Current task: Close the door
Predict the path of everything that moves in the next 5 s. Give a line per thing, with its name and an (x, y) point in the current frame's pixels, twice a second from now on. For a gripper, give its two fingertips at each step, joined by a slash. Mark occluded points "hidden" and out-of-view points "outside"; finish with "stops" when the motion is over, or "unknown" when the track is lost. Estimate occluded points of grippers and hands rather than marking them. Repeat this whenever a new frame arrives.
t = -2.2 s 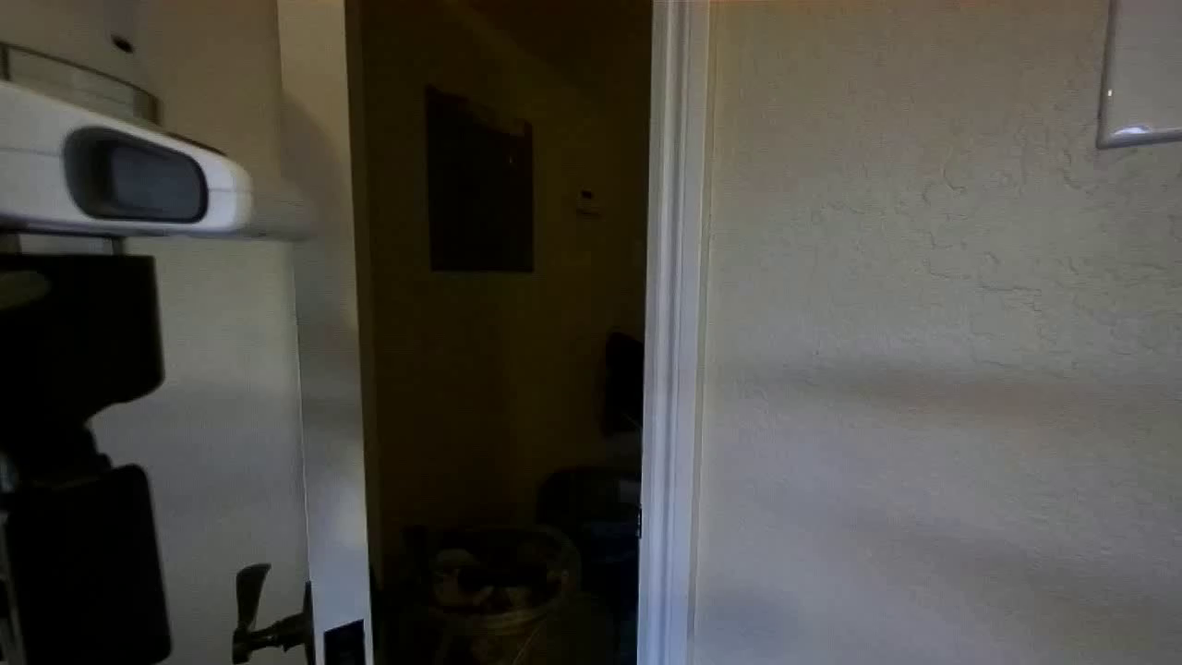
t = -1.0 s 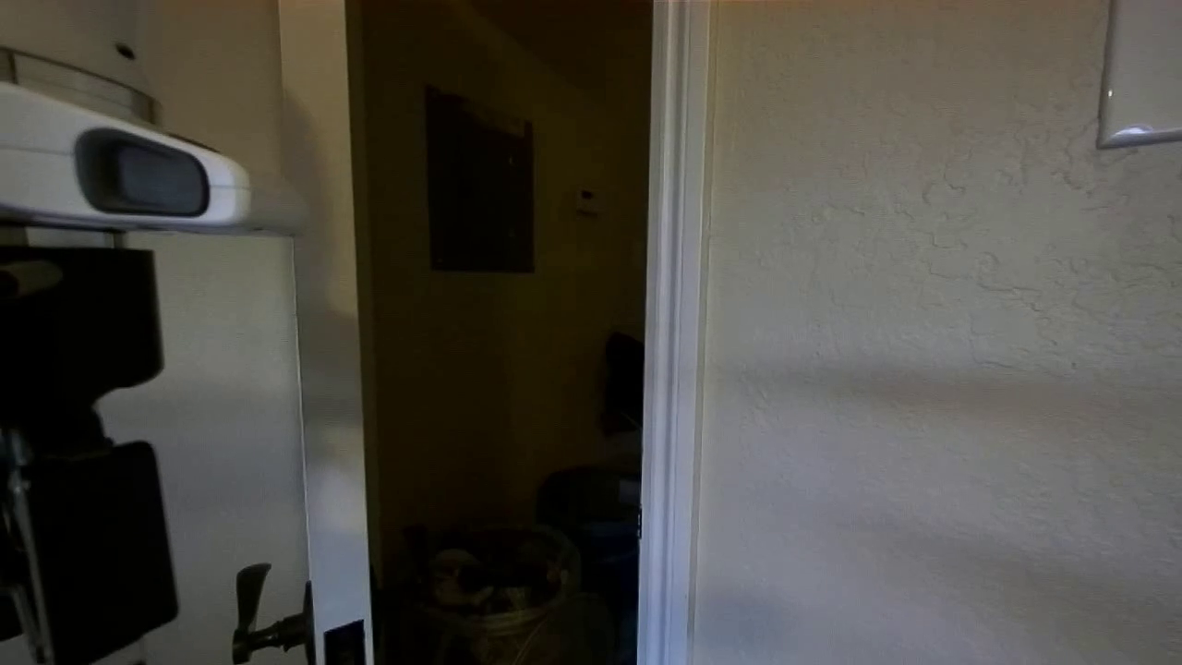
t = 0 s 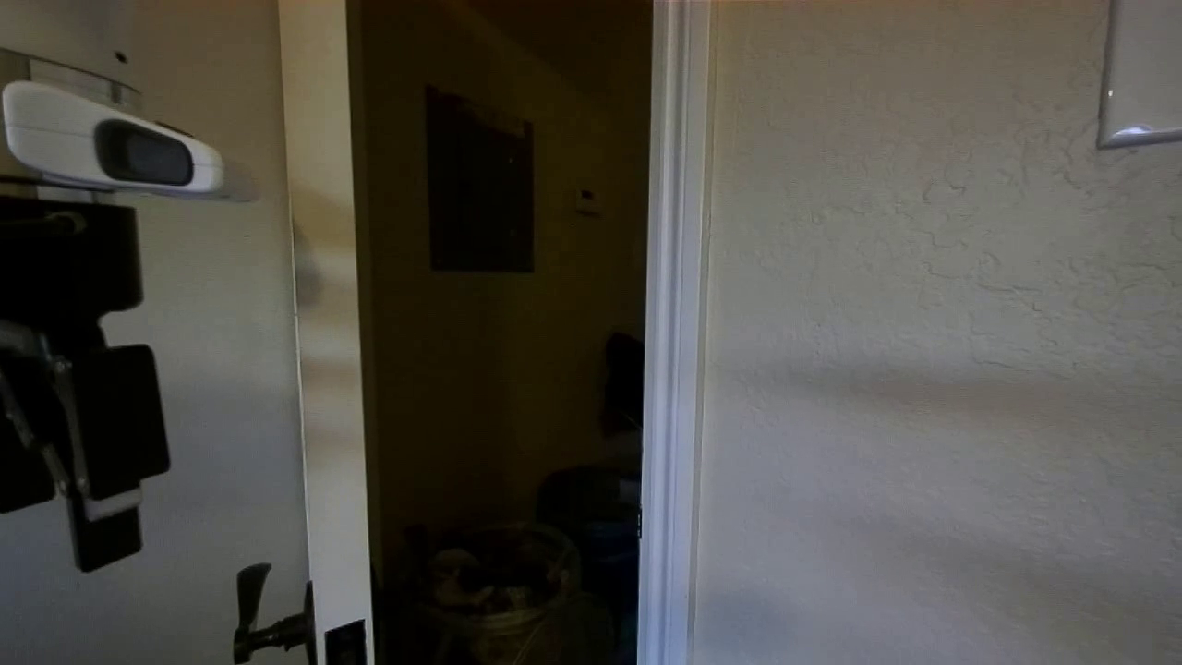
white panel door: (332, 332) (332, 332) (345, 332) (371, 332) (390, 332) (410, 332) (430, 332) (446, 332) (457, 332) (463, 332) (468, 332)
gripper: (112, 555)/(33, 506) (152, 494)/(62, 465) (204, 487)/(113, 461) (293, 438)/(217, 419) (369, 414)/(306, 396) (441, 398)/(385, 380) (476, 404)/(422, 385) (512, 393)/(458, 378) (554, 385)/(500, 372) (571, 382)/(519, 369) (595, 378)/(542, 367)

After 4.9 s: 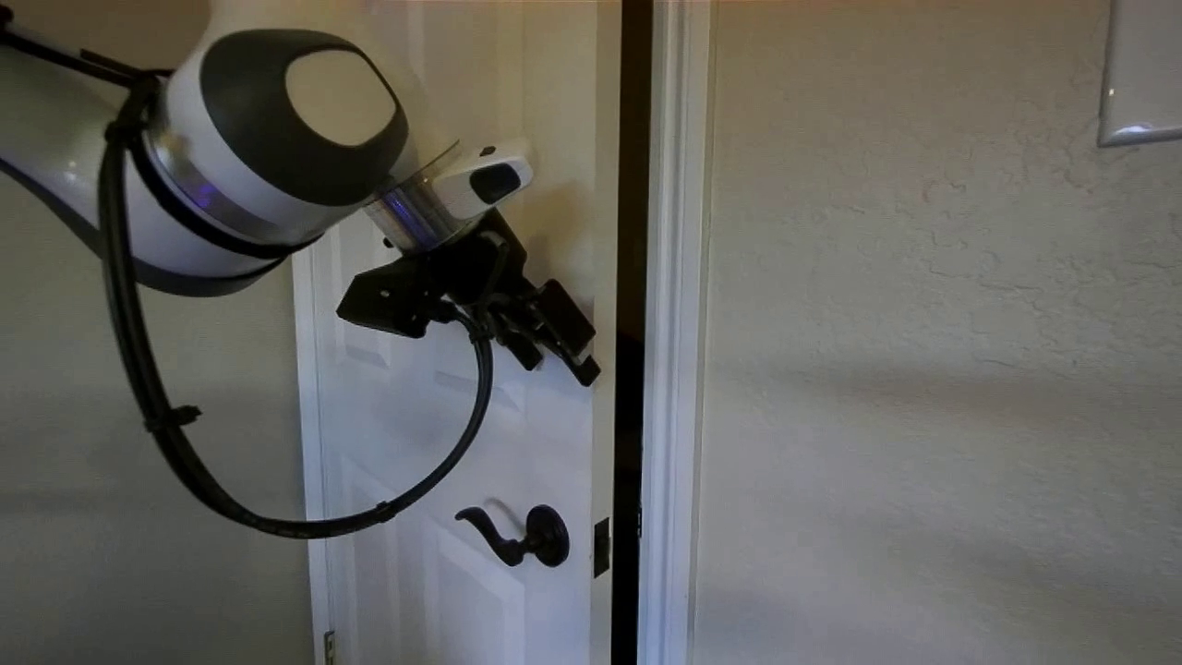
gripper: (589, 378)/(536, 366) (608, 379)/(554, 367) (620, 381)/(566, 369) (629, 383)/(576, 372) (631, 387)/(578, 375) (634, 395)/(581, 383) (642, 392)/(589, 381) (650, 385)/(595, 375) (649, 393)/(591, 386) (602, 455)/(539, 440) (532, 513)/(476, 491)

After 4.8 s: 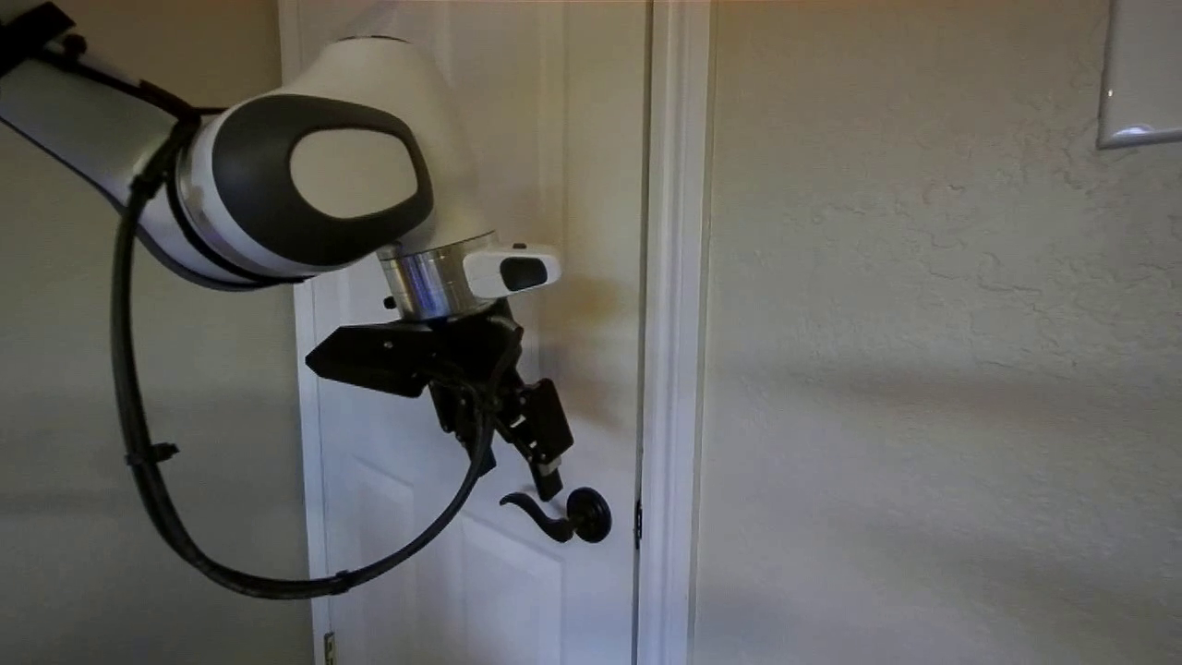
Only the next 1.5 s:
gripper: (552, 491)/(491, 471) (511, 529)/(474, 512) (417, 621)/(398, 608) outside

